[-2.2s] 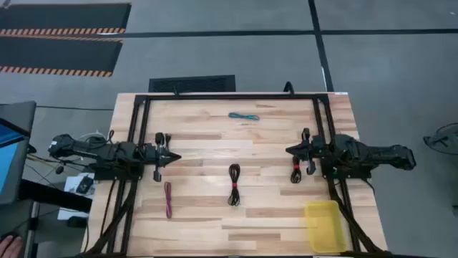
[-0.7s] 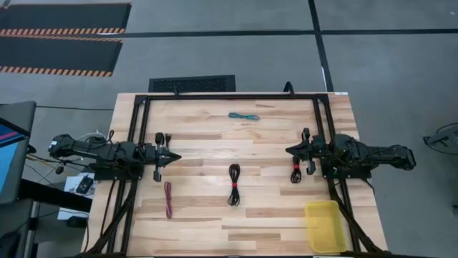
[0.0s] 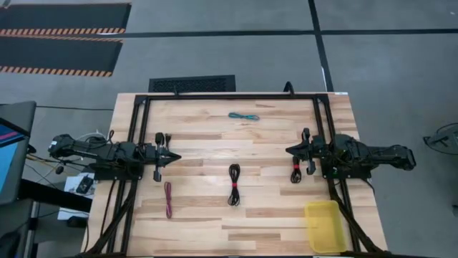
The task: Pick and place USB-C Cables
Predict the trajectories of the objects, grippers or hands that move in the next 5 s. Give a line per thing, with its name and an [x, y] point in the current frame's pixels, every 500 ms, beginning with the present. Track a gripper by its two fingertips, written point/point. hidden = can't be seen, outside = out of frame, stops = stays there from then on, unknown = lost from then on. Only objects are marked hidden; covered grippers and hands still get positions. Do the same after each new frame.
robot's left gripper: [181, 158]/[181, 158] [181, 158]/[181, 158] [181, 152]/[181, 152] [181, 151]/[181, 151] [181, 146]/[181, 146] [177, 131]/[178, 133] [178, 125]/[183, 130] [181, 126]/[186, 131] [166, 141]/[172, 145] [162, 137]/[168, 141] [169, 141]/[174, 145]
robot's right gripper: [286, 150]/[286, 149] [286, 150]/[286, 149] [286, 150]/[286, 149] [286, 150]/[286, 149] [288, 147]/[288, 146] [288, 133]/[289, 131] [286, 135]/[287, 129] [288, 129]/[290, 125] stops

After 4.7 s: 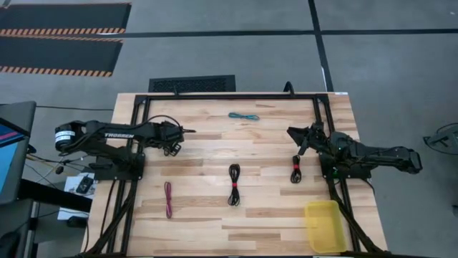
thin black bundled cable: [168, 145] [168, 145] [168, 145] [168, 145] [168, 145] [177, 143] [209, 146] [235, 156] [277, 185] [304, 203] [307, 203]
robot's left gripper: [163, 138]/[169, 142] [168, 142]/[173, 146] [166, 139]/[171, 143] [168, 138]/[174, 143] [165, 141]/[171, 145] [178, 144]/[178, 144] [211, 145]/[211, 146] [240, 156]/[240, 156] [288, 193]/[288, 193] [309, 208]/[309, 208] [309, 202]/[309, 202]
robot's right gripper: [287, 131]/[289, 128] [287, 131]/[289, 128] [287, 131]/[289, 128] [287, 131]/[289, 128] [287, 131]/[289, 129] [287, 131]/[288, 129] [286, 130]/[287, 128] [283, 142]/[284, 140] [291, 137]/[292, 135] stops

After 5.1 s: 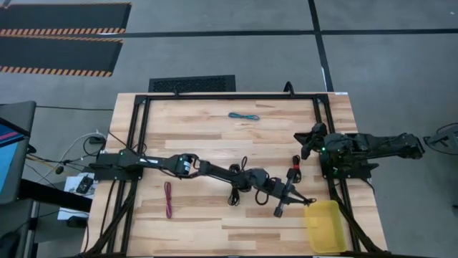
thin black bundled cable: [307, 202] [309, 205] [309, 204] [310, 199] [302, 189] [285, 179] [268, 168] [266, 167] [272, 171] stops
robot's left gripper: [309, 203]/[309, 203] [311, 205]/[311, 205] [311, 203]/[311, 205] [312, 197]/[312, 197] [298, 187]/[298, 187] [285, 180]/[285, 180] [261, 163]/[261, 163] [261, 163]/[261, 163] [270, 170]/[270, 170] [273, 172]/[273, 172] [273, 176]/[273, 176]
robot's right gripper: [293, 136]/[295, 134] [293, 135]/[294, 134] [293, 136]/[294, 134] [292, 139]/[294, 136] [295, 140]/[296, 138] [296, 141]/[297, 139] [297, 140]/[298, 137] [289, 157]/[289, 154] [289, 160]/[289, 156] [291, 178]/[289, 167] [280, 179]/[280, 167]

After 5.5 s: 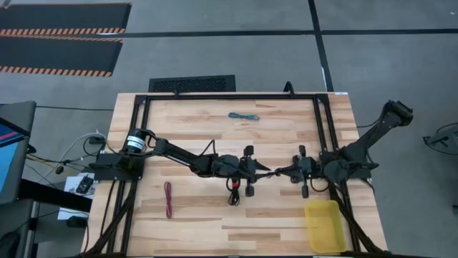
thin black bundled cable: [272, 173] [303, 189] [317, 202] [318, 214] stops
robot's left gripper: [271, 169]/[271, 172] [265, 164]/[266, 174] [261, 165]/[262, 175] [253, 164]/[255, 173] [254, 161]/[256, 171] [245, 160]/[248, 168] [241, 162]/[245, 170] [240, 160]/[244, 168] [220, 149]/[225, 157] [179, 158]/[184, 166] [164, 164]/[169, 173]
robot's right gripper: [280, 172]/[280, 171] [301, 176]/[301, 176] [323, 203]/[323, 203] [327, 220]/[328, 214] [311, 207]/[311, 198] [287, 161]/[290, 155] [283, 147]/[287, 142] [279, 150]/[283, 145] [274, 155]/[278, 149] [243, 166]/[246, 156] [215, 183]/[215, 172]

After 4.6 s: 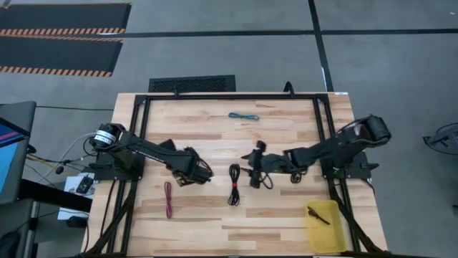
purple bundled cable: [168, 200] [168, 200] [168, 200] [168, 200] [168, 200] [175, 200] [190, 200] [198, 202] stops
robot's left gripper: [170, 156]/[175, 165] [162, 168]/[166, 178] [140, 182]/[144, 191] [144, 175]/[146, 184] [141, 179]/[143, 187] [141, 179]/[143, 187] [143, 178]/[146, 185] [154, 170]/[159, 177] [166, 170]/[171, 177] stops
robot's right gripper: [237, 169]/[239, 158] [212, 186]/[212, 175] [195, 197]/[194, 185] [174, 191]/[174, 180] [165, 192]/[164, 182] [174, 189]/[173, 183] [194, 196]/[192, 190] [200, 195]/[203, 184] [193, 201]/[200, 192] [191, 204]/[197, 195] [190, 201]/[195, 191]

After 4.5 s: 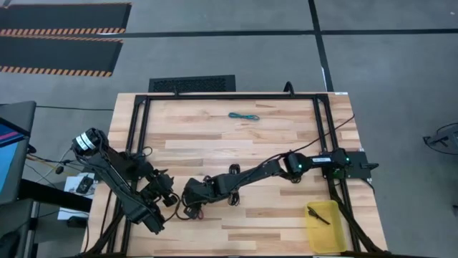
purple bundled cable: [198, 202] [200, 199] [201, 197] [202, 195] [204, 194] [221, 178] [255, 174] [287, 195] [319, 216] [327, 222] hidden
robot's left gripper: [168, 169]/[173, 176] [169, 170]/[174, 177] [167, 169]/[173, 175] [168, 169]/[173, 176] [170, 169]/[175, 176] [184, 175]/[189, 183] [198, 173]/[202, 181] [218, 174]/[220, 182] [230, 171]/[230, 180] [231, 175]/[231, 184] [229, 175]/[229, 184]
robot's right gripper: [191, 204]/[197, 195] [190, 201]/[195, 191] [197, 200]/[203, 190] [204, 197]/[205, 193] [204, 194]/[204, 192] [222, 180]/[223, 179] [256, 177]/[257, 176] [304, 181]/[305, 181] [328, 204]/[328, 203] [326, 219]/[326, 219] [319, 226]/[322, 223]

